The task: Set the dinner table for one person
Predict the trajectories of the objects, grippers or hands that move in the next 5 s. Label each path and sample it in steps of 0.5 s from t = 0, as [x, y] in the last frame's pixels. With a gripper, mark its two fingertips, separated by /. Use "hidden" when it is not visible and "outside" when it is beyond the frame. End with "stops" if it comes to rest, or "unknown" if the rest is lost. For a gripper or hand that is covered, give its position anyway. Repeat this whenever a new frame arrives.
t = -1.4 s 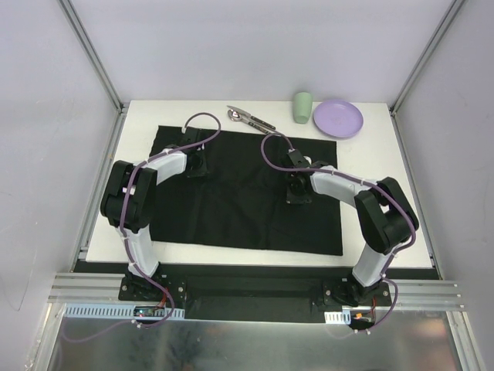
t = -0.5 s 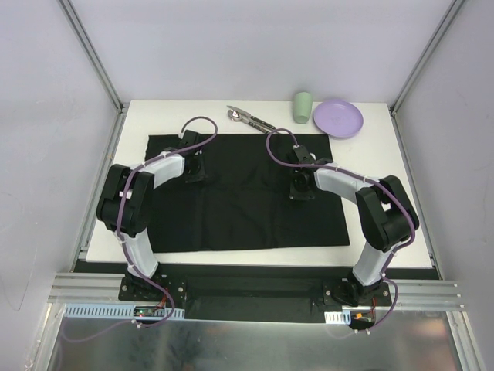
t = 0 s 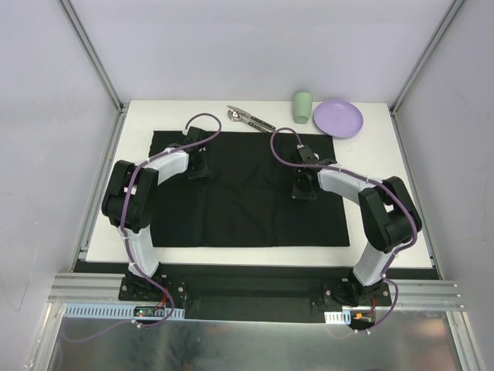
black cloth placemat: [243, 189] [248, 189] [252, 189] [256, 189] stops
robot's left gripper: [204, 178]/[204, 178] [211, 177]/[212, 177] [214, 177]/[215, 177] [215, 176]/[215, 176] [206, 162]/[208, 162] [184, 176]/[203, 174] [180, 182]/[204, 179] [179, 184]/[204, 181] [177, 184]/[202, 181] stops
robot's right gripper: [297, 200]/[297, 200] [308, 202]/[308, 202] [317, 202]/[317, 202] [322, 202]/[322, 202] [332, 187]/[332, 187] [328, 180]/[345, 182] [354, 155]/[368, 164] [359, 137]/[369, 148] [357, 128]/[365, 140] [355, 123]/[362, 135] [355, 130]/[357, 134]

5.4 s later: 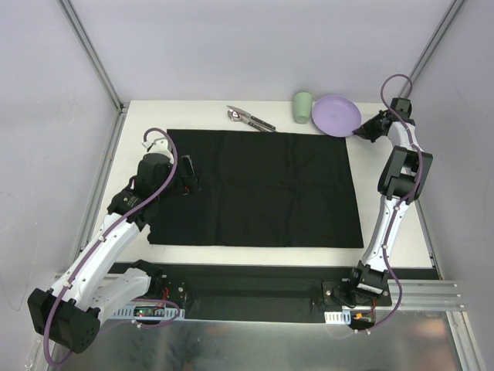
purple plate: [337, 116] [338, 102] [333, 103] [301, 125] [275, 155] [263, 173] [258, 176] [257, 175] stops
robot's right gripper: [355, 132]/[355, 132] [354, 127]/[354, 127] [356, 117]/[356, 117] [325, 132]/[325, 132] [301, 164]/[301, 164] [290, 175]/[290, 175] [285, 175]/[285, 175] [283, 177]/[283, 177] [283, 177]/[283, 177] [281, 178]/[281, 178] [276, 178]/[285, 181]

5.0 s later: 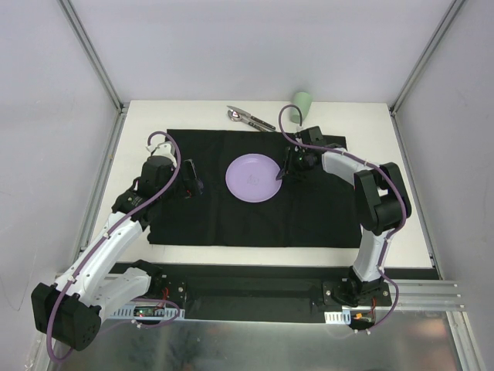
robot's left gripper: [176, 188]/[201, 184] [176, 188]/[201, 183] [176, 188]/[201, 184] [195, 158]/[219, 155] [223, 133]/[245, 132] [217, 146]/[239, 146] [232, 124]/[253, 124] [254, 115]/[270, 113] [236, 140]/[254, 138] [218, 147]/[238, 146] [209, 153]/[230, 151]
robot's right gripper: [277, 178]/[284, 180] [278, 174]/[292, 178] [308, 126]/[324, 131] [318, 138]/[332, 144] [312, 125]/[325, 131] [299, 120]/[316, 126] [307, 123]/[325, 131] [315, 124]/[335, 131] [297, 128]/[315, 134] [288, 127]/[306, 132] [291, 114]/[307, 124]

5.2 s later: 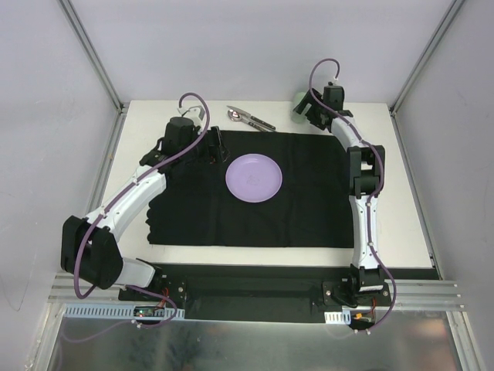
green cup: [300, 107] [299, 107] [299, 107] [299, 107] [300, 107] [300, 108] [308, 109] [314, 134] [319, 168] [315, 184] [316, 183]
robot's left gripper: [207, 154]/[228, 152] [204, 154]/[225, 153] [200, 155]/[221, 153] [199, 155]/[220, 153] [198, 157]/[219, 155] [198, 158]/[219, 155] [197, 160]/[218, 157] [195, 162]/[216, 160] [195, 170]/[215, 168] stops
robot's right gripper: [295, 110]/[310, 121] [293, 107]/[308, 118] [292, 104]/[306, 116] [295, 106]/[305, 115] [296, 106]/[305, 115] [296, 107]/[305, 116] [302, 110]/[312, 118] [313, 113]/[325, 121] [312, 161]/[327, 168] [307, 185]/[322, 191] [308, 182]/[325, 189]

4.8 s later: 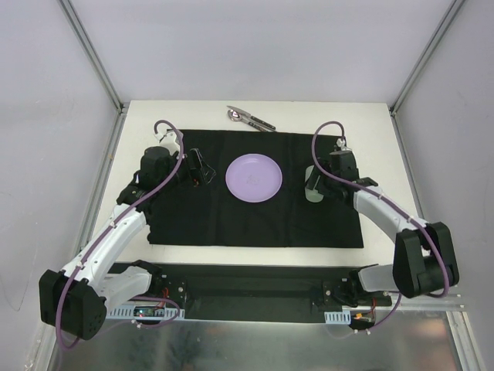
green cup: [314, 183] [319, 182] [311, 168] [308, 171] [311, 171] stops
robot's right gripper: [307, 184]/[323, 190] [313, 181]/[327, 190] [310, 163]/[320, 176] [307, 163]/[320, 182] [313, 147]/[328, 167] [338, 149]/[362, 161] [330, 164]/[348, 170] [330, 155]/[342, 161] [322, 155]/[333, 160] [316, 155]/[326, 160] [317, 157]/[323, 160]

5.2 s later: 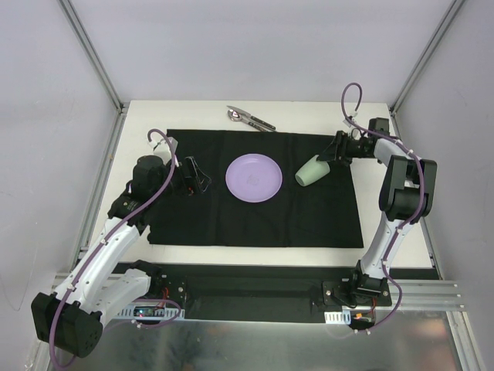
green cup: [313, 171] [311, 171] [310, 171] [317, 156] [323, 147] [329, 149] [333, 147] [329, 143] [324, 139] stops
robot's right gripper: [317, 159]/[322, 161] [316, 161]/[317, 162] [313, 161]/[313, 161] [322, 148]/[322, 148] [314, 142]/[314, 142] [326, 146]/[326, 146] [325, 140]/[325, 140] [319, 140]/[319, 140] [316, 133]/[316, 133] [313, 136]/[313, 136] [312, 135]/[312, 135]

